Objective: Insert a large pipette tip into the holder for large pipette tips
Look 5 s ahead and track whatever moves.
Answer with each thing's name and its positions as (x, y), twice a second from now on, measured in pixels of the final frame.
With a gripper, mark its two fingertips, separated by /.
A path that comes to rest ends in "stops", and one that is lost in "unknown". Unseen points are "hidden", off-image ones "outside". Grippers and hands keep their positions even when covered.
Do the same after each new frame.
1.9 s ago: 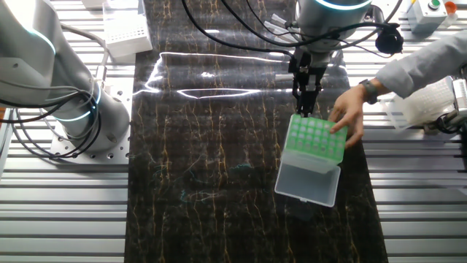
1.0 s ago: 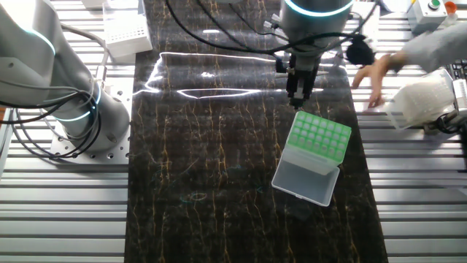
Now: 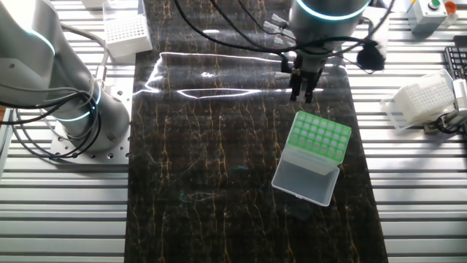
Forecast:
gripper: (298, 95)/(298, 95) (305, 79)/(305, 79) (318, 68)/(318, 68) (318, 68)/(318, 68) (317, 68)/(317, 68) (318, 68)/(318, 68) (318, 68)/(318, 68) (317, 69)/(317, 69) (309, 60)/(309, 60) (301, 58)/(301, 58) (297, 65)/(297, 65)

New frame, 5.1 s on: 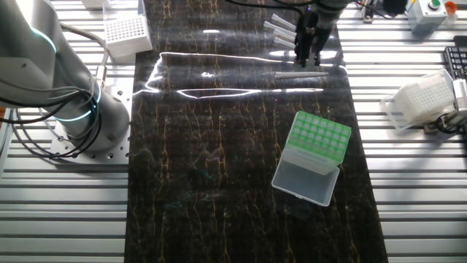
gripper: (298, 69)/(298, 69) (298, 79)/(298, 79) stops

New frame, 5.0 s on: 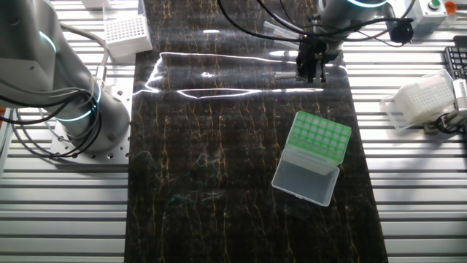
gripper: (299, 80)/(299, 80) (305, 75)/(305, 75) (317, 65)/(317, 65) (317, 71)/(317, 71) (313, 75)/(313, 75) (309, 76)/(309, 76) (310, 76)/(310, 76) (310, 76)/(310, 76) (310, 76)/(310, 76) (306, 72)/(306, 72) (297, 66)/(297, 66)

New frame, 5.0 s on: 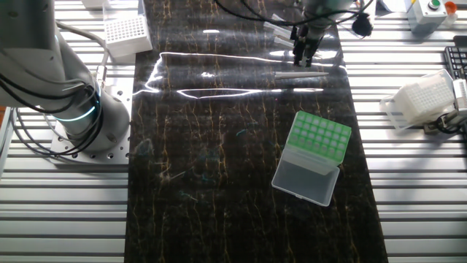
gripper: (296, 66)/(296, 66) (288, 67)/(288, 67) (284, 71)/(284, 71) (284, 70)/(284, 72) (283, 71)/(282, 77) (281, 75)/(281, 75) (281, 76)/(281, 76) (281, 75)/(281, 75) (281, 75)/(281, 75) (281, 75)/(281, 75) (286, 72)/(286, 73)

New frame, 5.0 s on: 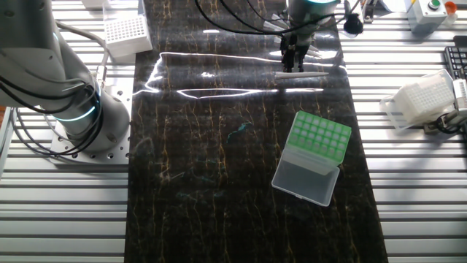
gripper: (286, 72)/(286, 73) (285, 75)/(285, 75) (279, 75)/(283, 79) (278, 77)/(282, 81) (278, 76)/(282, 80) (277, 77)/(282, 80) (279, 75)/(284, 78) stops

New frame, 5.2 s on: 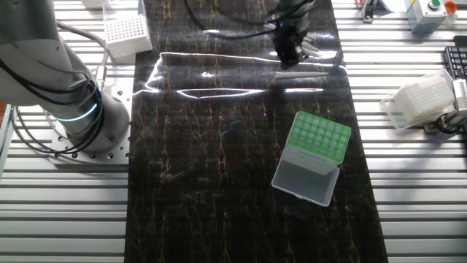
gripper: (285, 67)/(288, 71) (290, 65)/(290, 65) (288, 67)/(288, 67) (285, 72)/(285, 72) (284, 71)/(284, 71) (283, 73)/(283, 73) (277, 79)/(277, 79) (277, 79)/(277, 79) (279, 76)/(279, 76) (280, 76)/(280, 76) (287, 68)/(287, 68)

